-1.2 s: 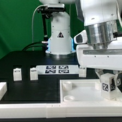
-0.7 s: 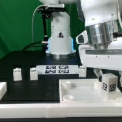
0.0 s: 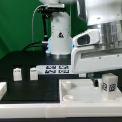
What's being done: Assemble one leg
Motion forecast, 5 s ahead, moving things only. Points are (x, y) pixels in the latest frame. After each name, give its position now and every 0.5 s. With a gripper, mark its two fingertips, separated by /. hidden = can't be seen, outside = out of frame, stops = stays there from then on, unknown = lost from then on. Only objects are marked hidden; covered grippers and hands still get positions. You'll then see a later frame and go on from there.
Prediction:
gripper: (100, 85)/outside (99, 89)/(119, 84) (104, 87)/(113, 85) (104, 87)/(114, 85) (103, 86)/(113, 86) (104, 85)/(111, 87) (102, 84)/(117, 87) (100, 86)/outside (96, 88)/(117, 84) (100, 87)/(113, 84) (102, 86)/(111, 85)

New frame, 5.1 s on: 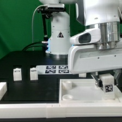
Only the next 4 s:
white table leg with tags: (108, 87) (108, 87) (109, 87) (109, 87) (109, 87) (109, 87) (108, 87) (105, 86) (102, 85)
white square tabletop: (89, 91) (90, 92) (90, 92) (89, 91) (89, 91) (89, 91) (88, 91) (86, 90) (83, 90)
gripper: (102, 86)/(112, 85) (104, 85)/(115, 86) (106, 84)/(114, 86) (100, 84)/(121, 86) (96, 86)/(120, 85) (96, 85)/(117, 82) (102, 84)/(111, 83) (101, 84)/(111, 83) (101, 82)/(112, 82)

